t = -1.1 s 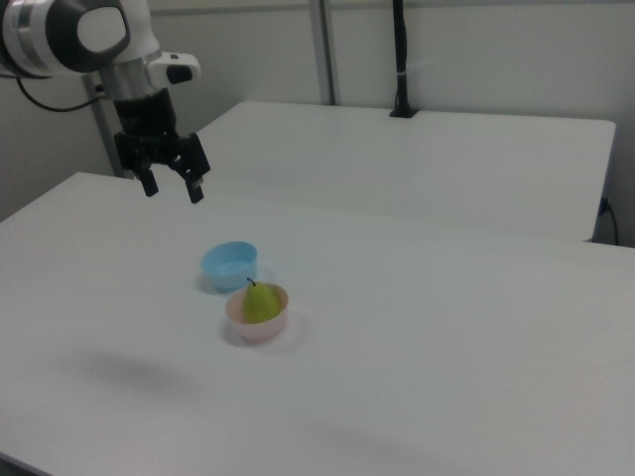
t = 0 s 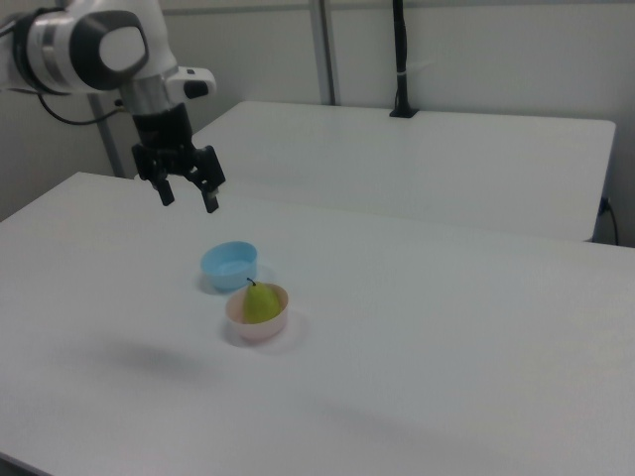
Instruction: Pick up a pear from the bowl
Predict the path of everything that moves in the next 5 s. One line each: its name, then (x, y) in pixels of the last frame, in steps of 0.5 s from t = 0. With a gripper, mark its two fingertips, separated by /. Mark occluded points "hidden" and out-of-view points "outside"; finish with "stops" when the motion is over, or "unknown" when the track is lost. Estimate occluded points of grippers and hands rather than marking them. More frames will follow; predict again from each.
green pear: (261, 304) (261, 304) (261, 304) (261, 304) (261, 304) (270, 293) (285, 275) (302, 261) (347, 300) (369, 325) (375, 339)
gripper: (212, 210)/(171, 204) (253, 245)/(211, 239) (274, 286)/(233, 280) (279, 307)/(243, 302) (277, 309)/(247, 306) (269, 295)/(239, 292) (258, 257)/(227, 255) (317, 265)/(283, 261) (370, 304)/(336, 298) (388, 340)/(353, 334) (398, 334)/(351, 327)

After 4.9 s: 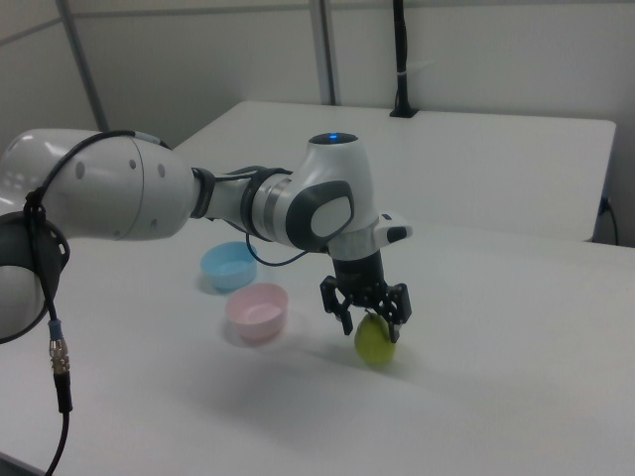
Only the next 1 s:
gripper: (394, 342)/(353, 335) (363, 284)/(318, 280) (258, 223)/(220, 220)

